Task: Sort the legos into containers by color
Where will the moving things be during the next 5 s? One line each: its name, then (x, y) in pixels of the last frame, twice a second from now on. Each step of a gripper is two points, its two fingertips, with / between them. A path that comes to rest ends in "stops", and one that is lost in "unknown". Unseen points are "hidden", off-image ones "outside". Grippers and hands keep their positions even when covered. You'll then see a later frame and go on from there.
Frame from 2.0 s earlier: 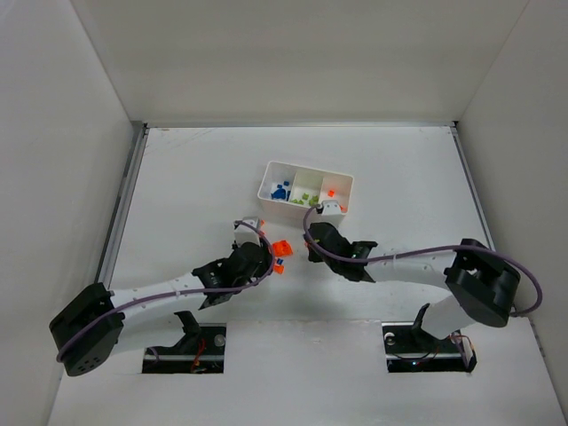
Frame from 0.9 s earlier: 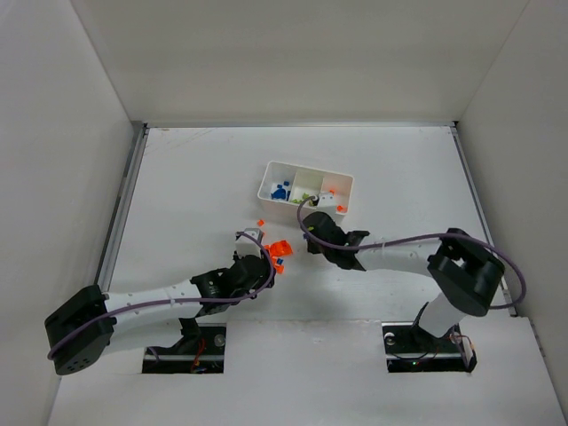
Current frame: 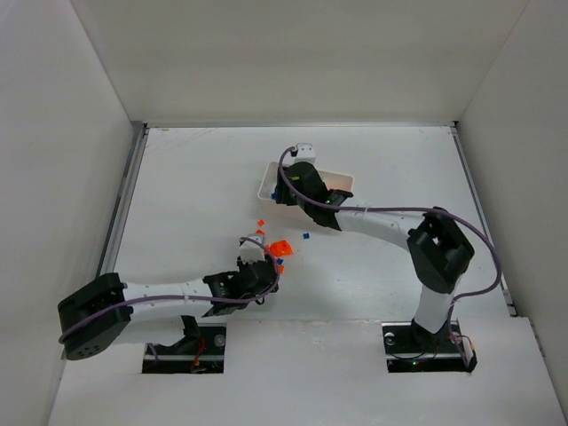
robot's left gripper: (264, 275)/(276, 275) (273, 268)/(285, 268) (276, 263)/(285, 263) (272, 269)/(278, 269) (268, 266)/(273, 266) (263, 252)/(268, 252) (284, 219)/(289, 219) (321, 193)/(326, 192) (314, 190)/(327, 190) (252, 217)/(266, 215) (239, 227)/(252, 224)
robot's right gripper: (277, 189)/(289, 188) (300, 228)/(308, 226) (306, 236)/(317, 235) (303, 236)/(314, 235) (301, 238)/(311, 237) (302, 237)/(307, 236) (316, 240)/(318, 240) (335, 248)/(338, 249) (329, 246)/(340, 247) (301, 235)/(312, 236) (298, 232)/(305, 232)

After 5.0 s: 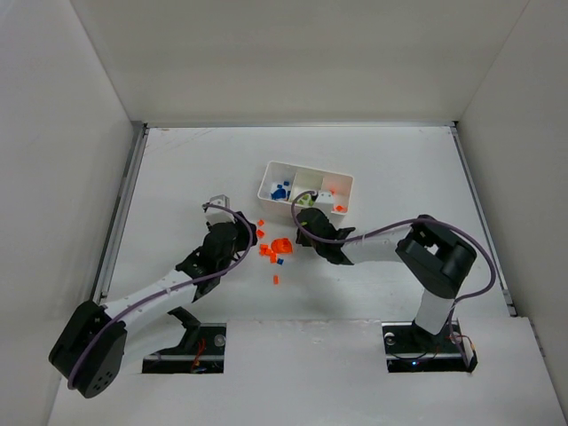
small blue lego: (280, 261) (280, 261) (280, 261) (280, 261) (280, 261) hidden hidden hidden hidden (288, 193) (288, 193)
robot's left gripper: (239, 228)/(253, 225) (241, 232)/(253, 229) (258, 249)/(270, 249) (264, 265)/(275, 267) (272, 263)/(284, 264) (280, 258)/(289, 259) (283, 252)/(288, 252) (280, 186)/(285, 185) (268, 186)/(281, 184) (239, 226)/(250, 223) (251, 248)/(262, 247)
robot's right gripper: (299, 231)/(305, 231) (300, 235)/(303, 235) (293, 208)/(296, 208) (276, 179)/(284, 179) (286, 185)/(297, 184) (300, 199)/(311, 199) (316, 208)/(326, 209) (316, 237)/(325, 237) (281, 281)/(293, 275) (272, 278)/(276, 276) (292, 240)/(293, 240)

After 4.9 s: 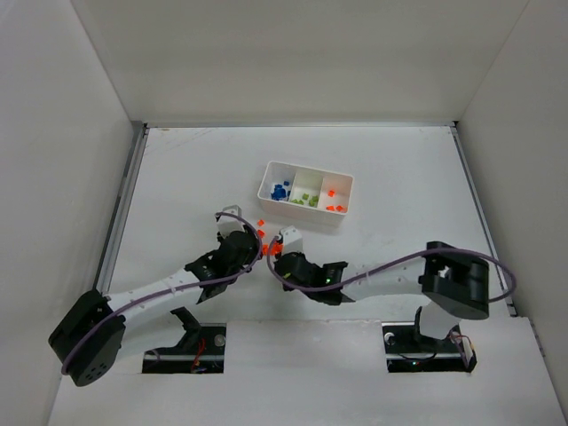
robot's left gripper: (246, 243)/(258, 241) (257, 253)/(267, 252) (256, 253)/(265, 252) (257, 251)/(264, 251) (258, 249)/(262, 248) (254, 243)/(259, 242) (252, 239)/(257, 238) (270, 218)/(274, 218) (297, 201)/(301, 201) (311, 202)/(315, 202) (284, 212)/(291, 212)
robot's right gripper: (280, 271)/(281, 270) (325, 199)/(326, 199) (320, 192)/(337, 192) (301, 234)/(312, 232) (291, 254)/(305, 250) (281, 252)/(296, 248) (278, 245)/(289, 242) (291, 242)/(298, 241) (295, 252)/(304, 250) (315, 257)/(323, 256) (298, 287)/(307, 283)

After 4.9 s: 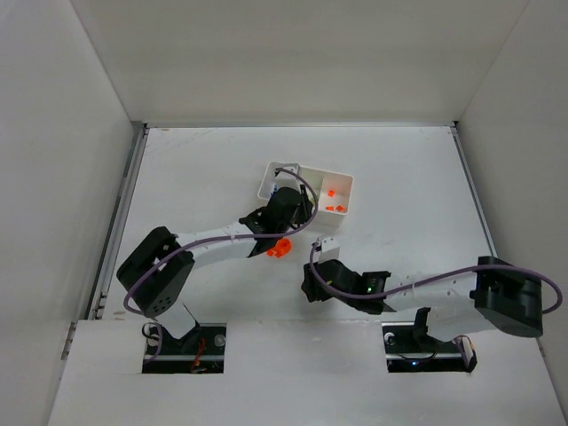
large curved orange lego: (284, 246) (284, 246) (284, 246) (284, 246) hidden hidden hidden hidden (293, 225) (323, 193) (332, 196)
robot's left gripper: (305, 204)/(311, 204) (268, 218)/(277, 217) (263, 232)/(273, 231) (272, 240)/(282, 239) (278, 237)/(287, 238) (278, 241)/(286, 242) (277, 243)/(284, 244) (279, 244)/(283, 245) (282, 228)/(287, 229) (324, 184)/(329, 184) (327, 184)/(336, 185)
robot's right gripper: (302, 285)/(315, 280) (299, 283)/(303, 281) (304, 274)/(308, 272) (327, 193)/(330, 193) (325, 188)/(337, 188) (333, 208)/(345, 208) (331, 207)/(343, 207) (332, 209)/(344, 209) (341, 205)/(353, 206) (378, 200)/(380, 201) (371, 200)/(375, 202)

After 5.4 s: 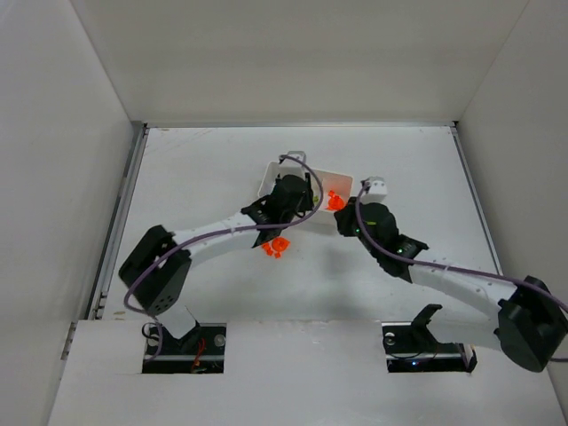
large round orange lego: (280, 244) (280, 244) hidden hidden hidden (311, 198) hidden (337, 198) stops
robot's left gripper: (303, 191)/(312, 192) (249, 233)/(258, 231) (240, 240)/(249, 238) (241, 241)/(250, 239) (251, 246)/(261, 245) (257, 245)/(270, 244) (257, 243)/(270, 242) (260, 242)/(272, 241) (262, 241)/(269, 240) (256, 222)/(264, 220) (237, 219)/(244, 216)
robot's right gripper: (336, 212)/(337, 212) (282, 237)/(294, 232) (273, 241)/(284, 237) (276, 235)/(280, 233) (287, 219)/(290, 217) (333, 187)/(336, 187) (320, 192)/(333, 192) (315, 237)/(327, 235) (312, 249)/(323, 248) (297, 257)/(308, 255) (265, 252)/(277, 247)

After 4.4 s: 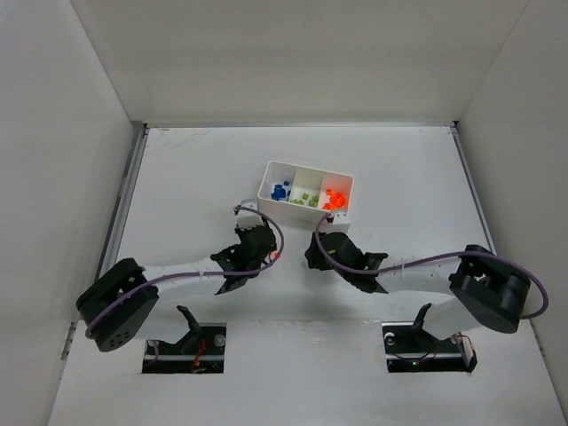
robot's left gripper: (262, 231)/(270, 229) (239, 218)/(245, 215) (237, 222)/(244, 219) (255, 222)/(262, 219) (322, 191)/(329, 190) (307, 194)/(319, 192) (252, 229)/(266, 227) (251, 234)/(264, 231) (258, 231)/(265, 230) (255, 225)/(263, 223) (244, 221)/(251, 219)
robot's right gripper: (306, 253)/(317, 252) (268, 252)/(280, 248) (262, 247)/(267, 245) (287, 223)/(291, 222) (347, 189)/(351, 189) (341, 192)/(344, 193) (331, 189)/(342, 190) (316, 214)/(326, 214) (305, 243)/(317, 242) (286, 261)/(298, 258) (276, 259)/(285, 254)

